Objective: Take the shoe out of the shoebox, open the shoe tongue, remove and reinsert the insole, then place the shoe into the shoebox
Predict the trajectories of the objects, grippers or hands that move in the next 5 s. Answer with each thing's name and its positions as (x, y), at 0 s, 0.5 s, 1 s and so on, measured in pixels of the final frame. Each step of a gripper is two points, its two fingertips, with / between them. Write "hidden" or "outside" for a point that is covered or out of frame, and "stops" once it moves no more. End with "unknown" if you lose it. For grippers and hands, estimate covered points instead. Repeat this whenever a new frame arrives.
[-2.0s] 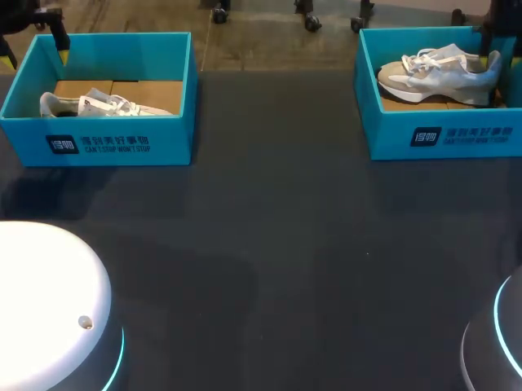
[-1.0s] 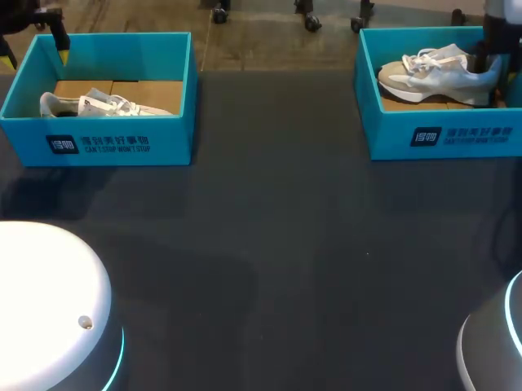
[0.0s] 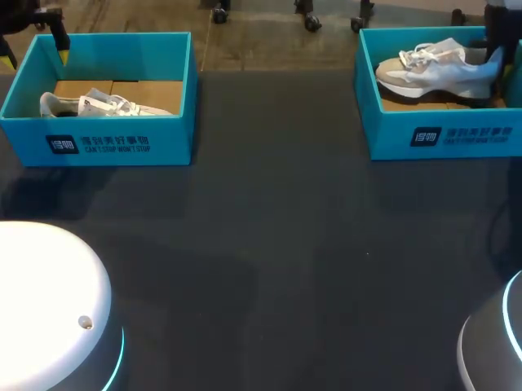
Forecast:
white and beige sneaker: (440, 71) (449, 55) (457, 31) (457, 14) (438, 19) (409, 39) (369, 59) (349, 74) (340, 86) (338, 97) (330, 129)
robot's right gripper: (496, 75)/(502, 74) (509, 54)/(517, 53) outside outside (510, 5)/(518, 4) (487, 28)/(496, 26) (446, 60)/(455, 58) (421, 87)/(431, 86) (426, 90)/(435, 89) (425, 92)/(434, 92) (415, 143)/(425, 143)

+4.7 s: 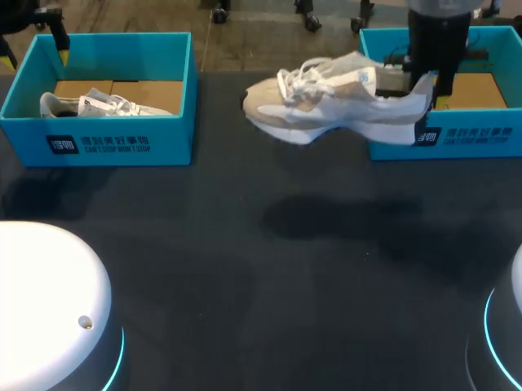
white and beige sneaker: (338, 101) (325, 147) (313, 193) (297, 225) (280, 253) stops
robot's right gripper: (422, 112)/(431, 111) (411, 163)/(421, 162) (402, 196)/(411, 195) (379, 226)/(388, 225) (358, 246)/(366, 245) (353, 252)/(360, 251) (338, 250)/(364, 250) (333, 237)/(379, 229) (344, 221)/(386, 196) (370, 234)/(393, 194) (371, 231)/(392, 192)

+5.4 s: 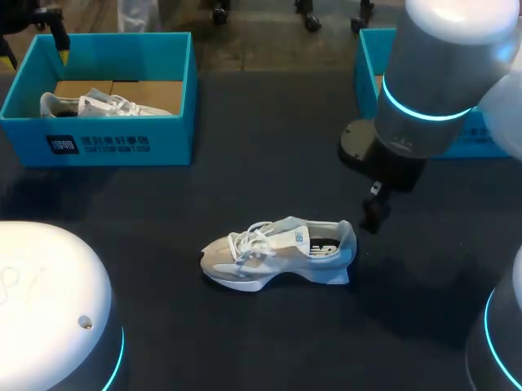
robot's right gripper: (370, 231)/(391, 192) (376, 226)/(387, 185) (408, 230)/(405, 187) (422, 242)/(416, 200) (422, 253)/(416, 212) (421, 249)/(416, 211) (421, 249)/(416, 211) (415, 251)/(410, 212) (383, 258)/(377, 220) (362, 266)/(356, 228) (342, 269)/(340, 232)

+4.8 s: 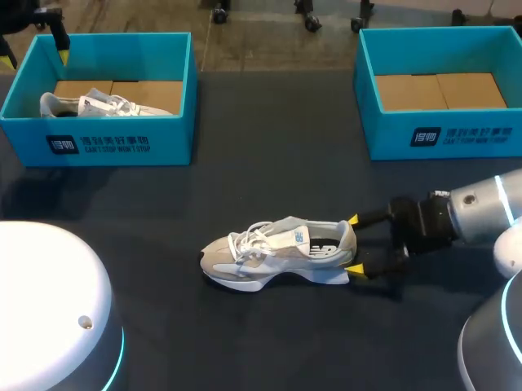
robot's left gripper: (62, 63)/(17, 67) (62, 63)/(17, 67) (62, 63)/(17, 67) (62, 63)/(17, 67) (62, 63)/(17, 67) (73, 67)/(27, 78) (90, 69)/(53, 92) (94, 70)/(76, 98) (105, 66)/(110, 93) (130, 94)/(158, 113) (155, 124)/(195, 132)
robot's right gripper: (347, 270)/(344, 233) (334, 273)/(332, 236) (324, 275)/(323, 238) (321, 273)/(320, 240) stops

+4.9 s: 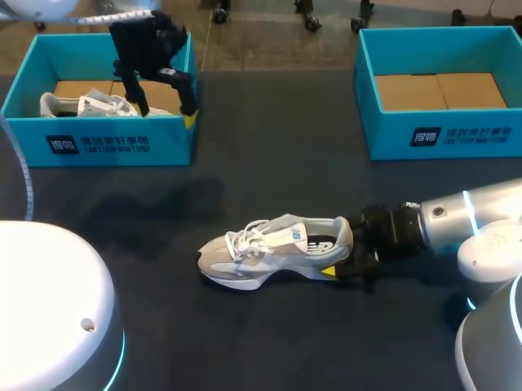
robot's left gripper: (150, 117)/(190, 125) (181, 152)/(222, 163) (207, 179)/(248, 195) (220, 191)/(261, 211) (221, 191)/(261, 211) (218, 193)/(258, 214) (229, 201)/(271, 221) (248, 207)/(293, 219) (260, 209)/(307, 213) (271, 220)/(317, 225) (273, 228)/(317, 235)

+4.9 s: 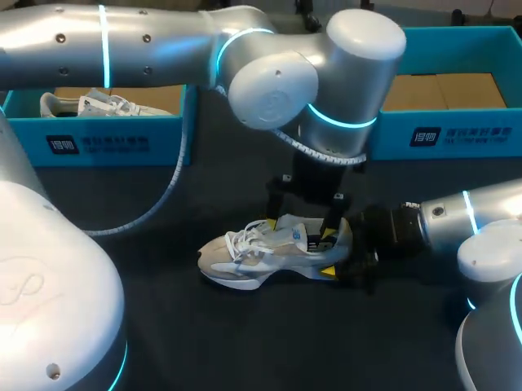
robot's left gripper: (275, 227)/(319, 233) (268, 235)/(310, 243) (260, 239)/(302, 248) (255, 231)/(291, 240) (258, 233)/(263, 234) (238, 234)/(240, 234) (225, 243)/(229, 244) (198, 247)/(222, 248) (187, 255)/(212, 255) (178, 249)/(223, 248) (190, 222)/(230, 233)

